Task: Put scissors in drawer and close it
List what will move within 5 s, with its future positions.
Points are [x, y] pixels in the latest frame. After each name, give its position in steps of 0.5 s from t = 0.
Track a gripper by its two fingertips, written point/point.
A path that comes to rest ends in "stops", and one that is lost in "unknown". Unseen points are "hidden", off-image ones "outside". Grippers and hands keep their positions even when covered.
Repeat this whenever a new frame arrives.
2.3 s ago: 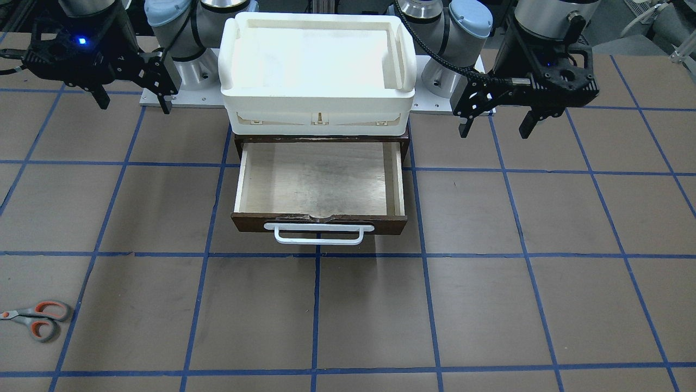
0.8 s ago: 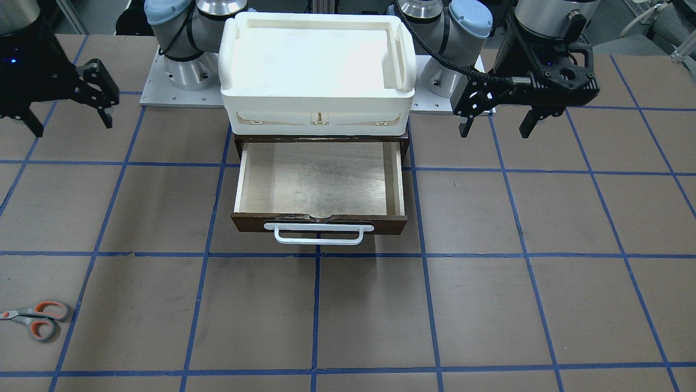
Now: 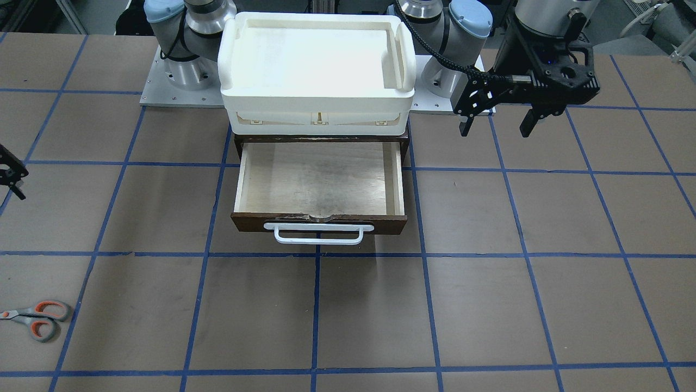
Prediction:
robot's right gripper: [21, 195]/outside [3, 229]/outside [4, 241]/outside [9, 259]/outside [13, 277]/outside [17, 288]/outside [21, 289]/outside [25, 291]/[5, 328] [28, 291]/[9, 328] [29, 295]/[17, 320] [22, 299]/[15, 314]

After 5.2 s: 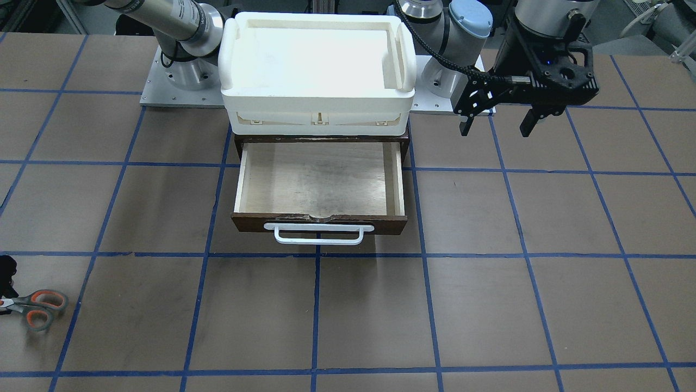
orange and grey scissors: [26, 307] [18, 302] [65, 271] [118, 237] [192, 209] [256, 191] [304, 177] [316, 176] [321, 181] [323, 191] [323, 195]
robot's left gripper: [522, 131]/[465, 132] [522, 130]/[465, 131] [522, 130]/[465, 130] [522, 130]/[466, 130] [522, 130]/[465, 130] [522, 130]/[465, 130] [522, 130]/[465, 130] [522, 130]/[465, 130] [522, 130]/[465, 130] [521, 133]/[464, 133] [503, 165]/[450, 169]
robot's right gripper: [16, 298]/[9, 314] [4, 290]/outside [38, 259]/[29, 276] [118, 214]/[112, 232] [199, 194]/[196, 211] [258, 178]/[257, 193] [289, 169]/[289, 184] [304, 165]/[304, 180] [310, 165]/[309, 185] [307, 156]/[297, 196] [251, 170]/[213, 205]

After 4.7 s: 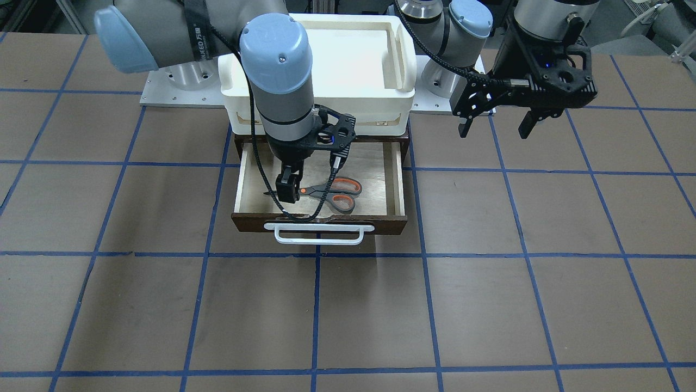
orange and grey scissors: [323, 195] [323, 195] [323, 195] [323, 195] [323, 195] [323, 195] [323, 195] [323, 195] [323, 195] [323, 190] [324, 178]
robot's left gripper: [519, 137]/[463, 137] [480, 183]/[427, 188] [410, 209]/[359, 216] [382, 236]/[332, 245] [372, 256]/[323, 266] [359, 266]/[313, 272] [355, 273]/[309, 277] [353, 269]/[309, 271] [350, 261]/[307, 263] [349, 246]/[306, 247] [343, 222]/[299, 224]
robot's right gripper: [294, 160]/[276, 199] [230, 174]/[183, 202] [167, 179]/[109, 184] [132, 160]/[72, 156] [151, 147]/[91, 142] [161, 139]/[101, 137] [169, 139]/[110, 139] stops

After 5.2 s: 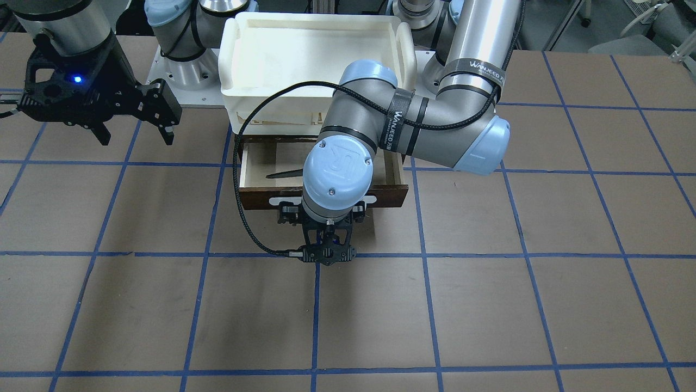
robot's left gripper: [342, 214]/[298, 215] [346, 219]/[301, 220] [353, 227]/[309, 228] [354, 190]/[312, 192] [358, 157]/[317, 160] [365, 157]/[320, 160] [408, 120]/[357, 123] [454, 130]/[401, 129] [483, 146]/[427, 145] [482, 143]/[426, 142] [482, 140]/[426, 139]

